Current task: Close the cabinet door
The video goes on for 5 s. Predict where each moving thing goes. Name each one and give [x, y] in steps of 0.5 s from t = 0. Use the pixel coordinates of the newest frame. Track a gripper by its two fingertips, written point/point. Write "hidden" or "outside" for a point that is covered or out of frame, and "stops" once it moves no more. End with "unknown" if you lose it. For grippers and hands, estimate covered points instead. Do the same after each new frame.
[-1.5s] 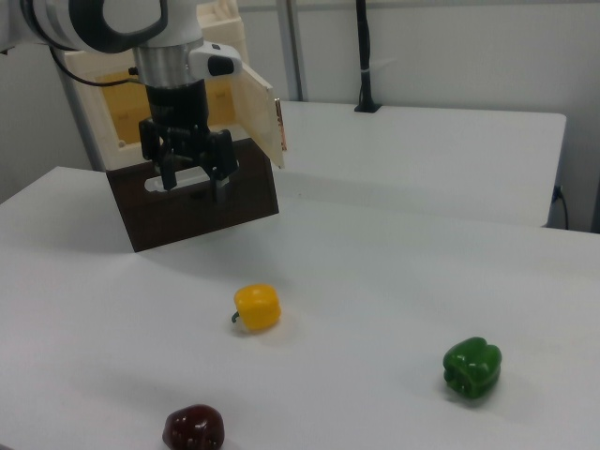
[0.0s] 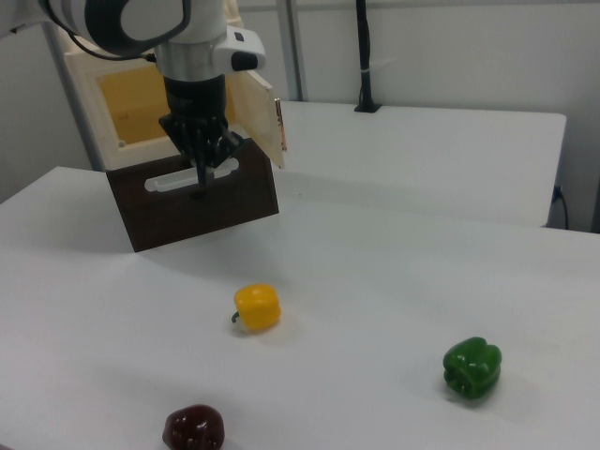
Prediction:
cream cabinet door with copper handle: [256, 108] [256, 108] [256, 108] [256, 108] [256, 108] [256, 108] [248, 109] [234, 111] [219, 112] [202, 112] [192, 110]
black two-finger gripper: [202, 186]/[206, 187] [231, 154]/[236, 155] [256, 119]/[261, 120] [269, 100]/[273, 101] [269, 101]/[273, 102] [268, 102]/[272, 103] [256, 104]/[260, 105] [234, 108]/[237, 109] [211, 111]/[215, 113] [187, 115]/[191, 117] [181, 115]/[185, 117]

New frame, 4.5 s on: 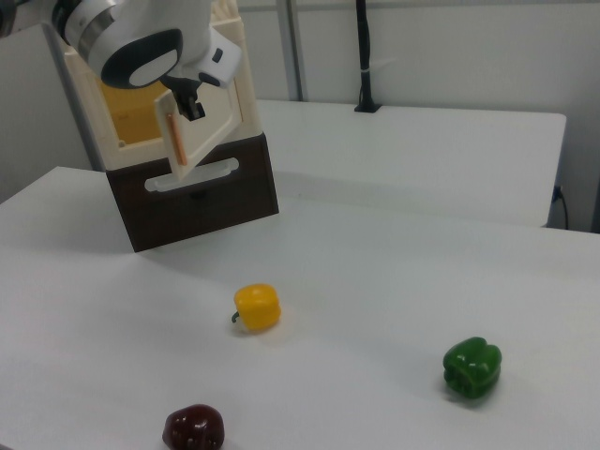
cream cabinet door with copper handle: [201, 112] [191, 110] [181, 107] [174, 101] stops
black two-finger gripper: [185, 115]/[189, 117] [180, 115]/[185, 117] [176, 115]/[180, 117] [164, 122]/[168, 124] [163, 128]/[167, 130] [166, 134]/[170, 136] [168, 140]/[173, 142] [178, 161]/[190, 165] [189, 185]/[208, 191] [191, 190]/[229, 201] [181, 194]/[226, 208]

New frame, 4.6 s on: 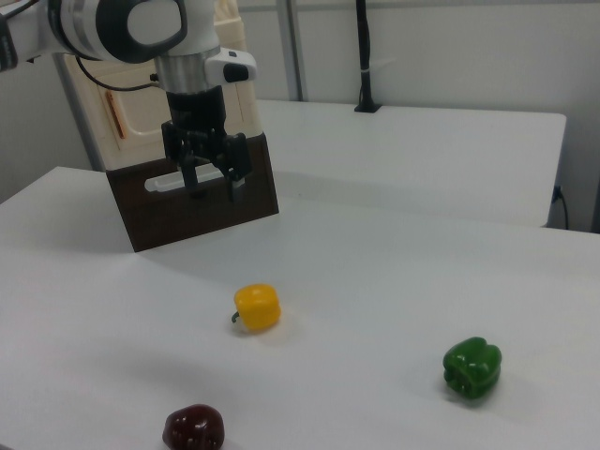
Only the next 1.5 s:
black two-finger gripper: [190, 189]/[233, 202] [179, 196]/[224, 210] [167, 202]/[214, 218] [157, 207]/[206, 225]

